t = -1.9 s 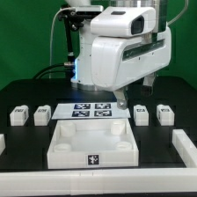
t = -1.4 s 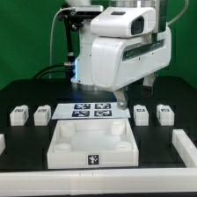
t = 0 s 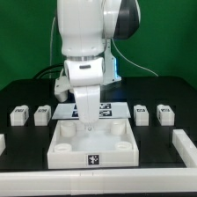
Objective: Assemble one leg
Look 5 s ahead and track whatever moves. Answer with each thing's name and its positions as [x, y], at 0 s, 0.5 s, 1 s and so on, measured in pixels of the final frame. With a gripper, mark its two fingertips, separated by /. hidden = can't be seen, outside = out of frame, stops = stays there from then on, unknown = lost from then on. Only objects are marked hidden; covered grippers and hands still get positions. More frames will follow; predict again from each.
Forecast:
white square tabletop: [93, 144] [93, 144] [96, 143] [96, 143] [121, 148] [141, 152] stops
gripper: [89, 128]/[87, 115] [89, 132]/[87, 121] [88, 127]/[88, 126] [88, 127]/[88, 126] [113, 130]/[113, 129] [129, 137]/[129, 136] [129, 140]/[128, 133] [130, 144]/[126, 130] [130, 144]/[126, 130] [144, 114]/[151, 104] [157, 103]/[177, 96]

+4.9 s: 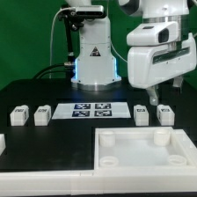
white table leg with markers: [166, 115] [166, 115] [166, 115] [166, 115] [166, 115] [166, 115] [170, 115] [170, 115] [171, 99] [171, 79] [169, 78]
gripper: [158, 103]/[175, 96] [158, 108]/[185, 103] [157, 108]/[184, 104] [158, 109]/[185, 106] [158, 110]/[185, 108] [157, 113]/[183, 113] [163, 113]/[177, 113] [165, 113]/[176, 113] [166, 100]/[178, 99] [164, 79]/[178, 77] [159, 81]/[174, 79]

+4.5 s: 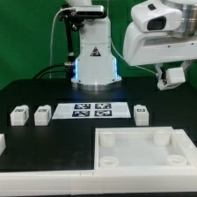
white table leg with markers: [171, 79] [169, 78] [168, 80] [168, 91] [181, 123] [180, 131] [179, 136] [178, 139] stops
gripper: [164, 79]/[178, 77] [159, 81]/[174, 79] [157, 73]/[173, 72] [157, 80]/[173, 79] [170, 117]/[187, 115] [170, 125]/[187, 123] [168, 130]/[185, 128] [168, 136]/[184, 133] [160, 138]/[190, 133] [157, 138]/[193, 132] [158, 119]/[195, 113]

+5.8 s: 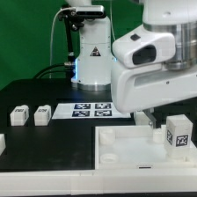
gripper: [161, 128]/outside [168, 129]/[192, 123] [170, 128]/[189, 126] [169, 126]/[183, 130] [175, 124]/[185, 131] [166, 127]/outside [160, 130]/outside [169, 130]/[194, 127] [172, 127]/[190, 130] [173, 126]/[182, 133] [166, 126]/[193, 138]

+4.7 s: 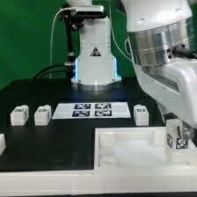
gripper: [173, 126]/[184, 134] [168, 125]/outside [160, 131]/outside [163, 135]/[192, 130] [170, 132]/[188, 134] [176, 130]/[185, 138] [170, 128]/[193, 141] [163, 130]/outside [164, 139]/outside [172, 138]/[191, 138] [174, 137]/[187, 142]

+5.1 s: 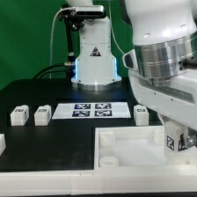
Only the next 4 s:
gripper: [175, 137]/[186, 143] [178, 134]/[190, 148] [165, 133]/outside [160, 139]/outside [167, 138]/[193, 136] [170, 137]/[187, 140] [176, 135]/[182, 143] [179, 132]/[182, 145] [183, 124]/[188, 141]

